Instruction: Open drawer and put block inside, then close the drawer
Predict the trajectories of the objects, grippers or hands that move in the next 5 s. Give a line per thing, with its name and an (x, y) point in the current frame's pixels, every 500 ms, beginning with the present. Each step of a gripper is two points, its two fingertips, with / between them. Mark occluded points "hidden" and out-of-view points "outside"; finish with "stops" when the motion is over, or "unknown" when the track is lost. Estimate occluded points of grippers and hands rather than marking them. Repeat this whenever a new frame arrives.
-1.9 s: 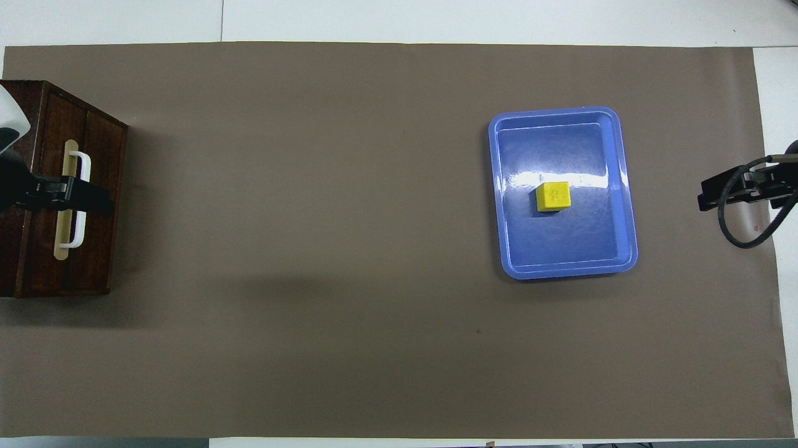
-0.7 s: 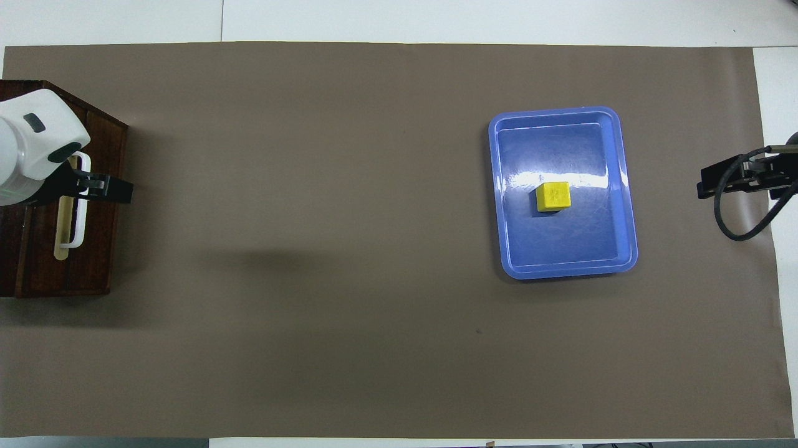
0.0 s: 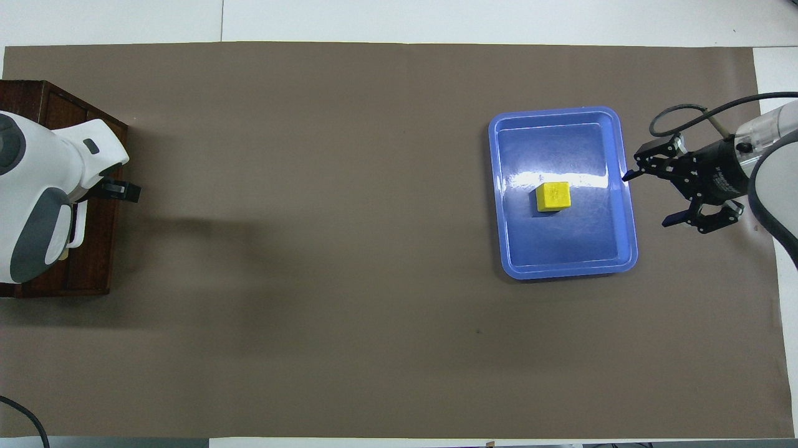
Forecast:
yellow block: (554, 197) (554, 197) (554, 197) (554, 197) (554, 197) (554, 197) (553, 197) (551, 196) (537, 171) (483, 162) (397, 181)
wooden drawer with white handle: (32, 192) (32, 192) (50, 192) (97, 190) stops
robot's left gripper: (121, 193)/(62, 182) (131, 198)/(75, 186) (168, 188)/(113, 183) (230, 190)/(177, 185) (227, 181)/(172, 181) (242, 151)/(191, 181) (260, 150)/(229, 200) (278, 155)/(264, 213) (287, 160)/(282, 219) (294, 171)/(290, 229) (334, 171)/(342, 225)
robot's right gripper: (665, 219)/(627, 178) (606, 229)/(590, 182) (584, 234)/(574, 190) (579, 228)/(570, 185) (579, 218)/(571, 175) (562, 218)/(554, 175) (562, 216)/(555, 175) (555, 207)/(550, 182) (546, 184)/(541, 157) (461, 181)/(456, 153) (404, 195)/(400, 166)

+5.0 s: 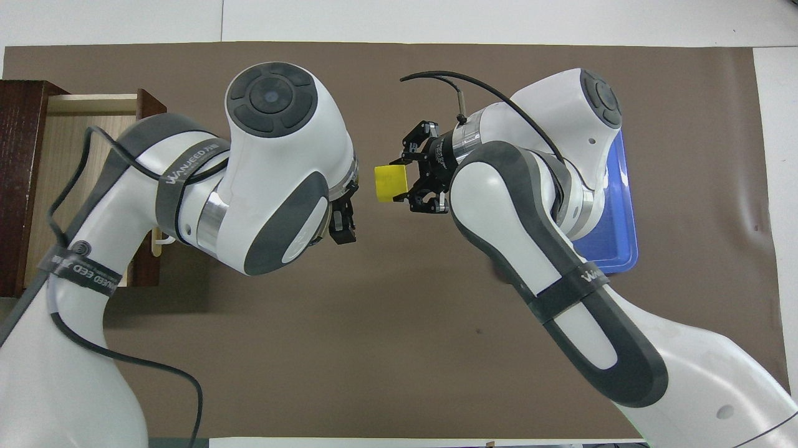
yellow block: (390, 183) (380, 185) (379, 185) (380, 185) (347, 182) (265, 183) (170, 187) (92, 193) (110, 206) stops
robot's left gripper: (337, 172)/(345, 225) (356, 163)/(367, 214) (360, 168)/(370, 200) (361, 170)/(370, 199) (342, 164)/(350, 194) (166, 147)/(168, 182) (57, 159)/(57, 193) (88, 178)/(88, 209) (99, 192)/(99, 222) (81, 166)/(86, 219) (154, 170)/(154, 223)
robot's right gripper: (400, 196)/(396, 167) (383, 201)/(380, 171) (384, 198)/(381, 168) (385, 197)/(382, 167) (394, 199)/(391, 147) (459, 174)/(455, 122) (579, 184)/(552, 136) (696, 186)/(644, 161) (793, 190)/(724, 190) (788, 198)/(720, 202) (773, 196)/(708, 200)

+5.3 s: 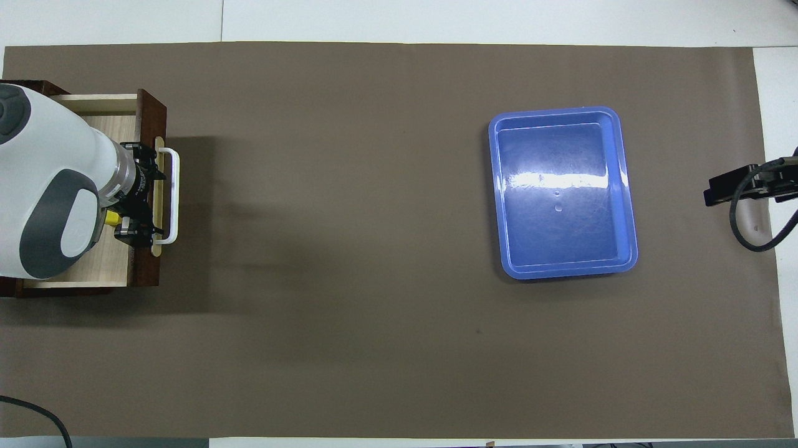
yellow block: (106, 210) (69, 207) hidden hidden hidden hidden hidden hidden hidden hidden hidden
wooden drawer with white handle: (97, 190) (78, 190) (47, 190) (34, 190) stops
robot's left gripper: (157, 179)/(155, 230) (128, 178)/(126, 228) (70, 177)/(65, 229) (59, 179)/(54, 230) (62, 184)/(50, 235) (117, 187)/(84, 237) (130, 204)/(70, 235) (131, 218)/(66, 229) (132, 212)/(66, 216) (113, 209)/(46, 211) (111, 202)/(43, 204)

